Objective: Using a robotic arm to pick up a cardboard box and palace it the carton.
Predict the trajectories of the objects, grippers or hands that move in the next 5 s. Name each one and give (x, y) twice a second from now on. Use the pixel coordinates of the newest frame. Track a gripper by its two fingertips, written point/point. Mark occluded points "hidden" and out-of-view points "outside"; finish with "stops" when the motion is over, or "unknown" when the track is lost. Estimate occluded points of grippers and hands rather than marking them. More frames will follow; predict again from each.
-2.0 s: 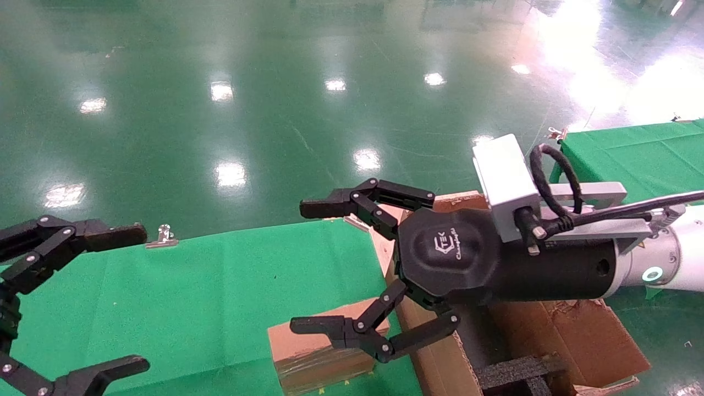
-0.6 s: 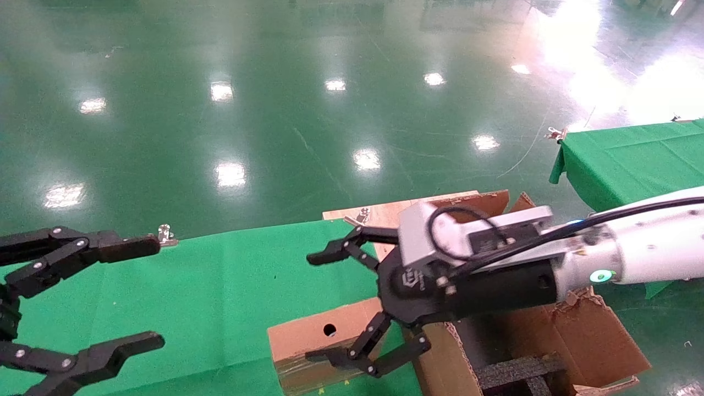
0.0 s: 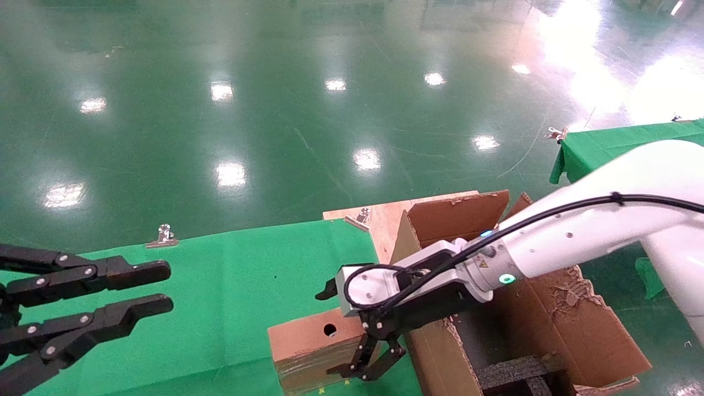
small brown cardboard box: (327, 349) (327, 349) (327, 349) (327, 351) (328, 346) (342, 254) (371, 215) (467, 198) (557, 229) (572, 249) (560, 245)
robot's left gripper: (115, 313)/(113, 278) (117, 299)/(116, 290) (116, 299)/(116, 289) (114, 316)/(112, 275) (101, 345)/(98, 256) (90, 361)/(88, 248) stops
robot's right gripper: (333, 363)/(323, 305) (356, 359)/(336, 308) (359, 358)/(338, 311) (353, 353)/(338, 318) (348, 336)/(341, 319) (360, 249)/(354, 236) (388, 198)/(383, 184) (495, 184)/(492, 170) (582, 229)/(580, 216) (591, 244)/(590, 231) (577, 240)/(582, 232)

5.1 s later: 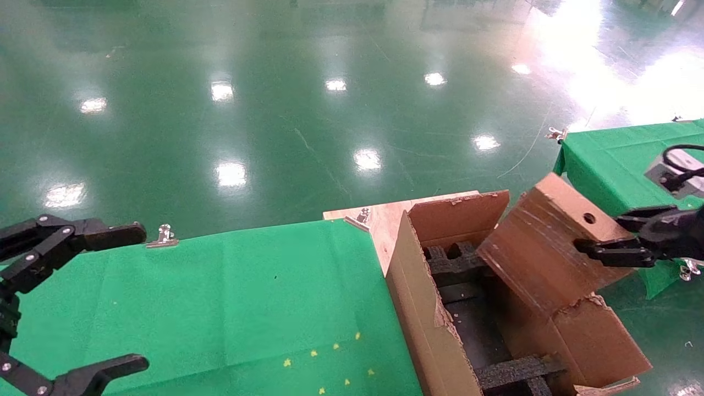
small brown cardboard box: (558, 244) (565, 256) (573, 268) (571, 277) (558, 279) (546, 289) (535, 298) (531, 306) (527, 313) stops
robot's right gripper: (582, 241)/(588, 234) (594, 245)/(602, 242) (593, 258)/(602, 256) (588, 268)/(597, 266) (569, 272)/(578, 269) (552, 281)/(561, 279) (539, 293)/(547, 290) (530, 306)/(538, 303) (524, 318)/(531, 315) (524, 318)/(533, 315) (523, 309)/(541, 302)

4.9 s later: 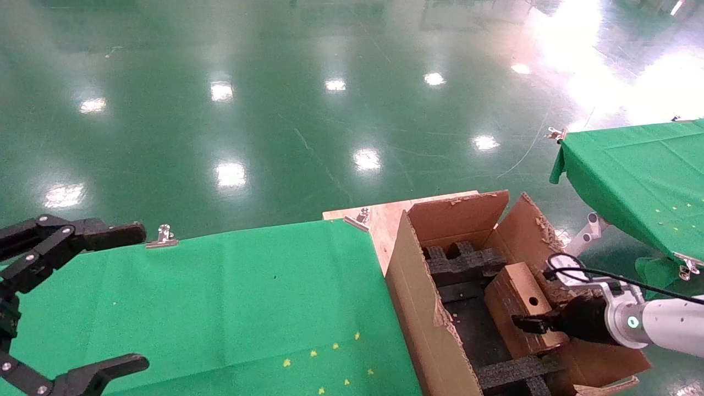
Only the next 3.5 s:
small brown cardboard box: (526, 314) (510, 322) stops
robot's right gripper: (523, 312)/(539, 305) (516, 280)/(544, 269) (468, 213)/(500, 196) (414, 199)/(442, 178) (388, 205)/(415, 179) (339, 225)/(361, 185) (304, 252)/(320, 195) (297, 284)/(305, 206)

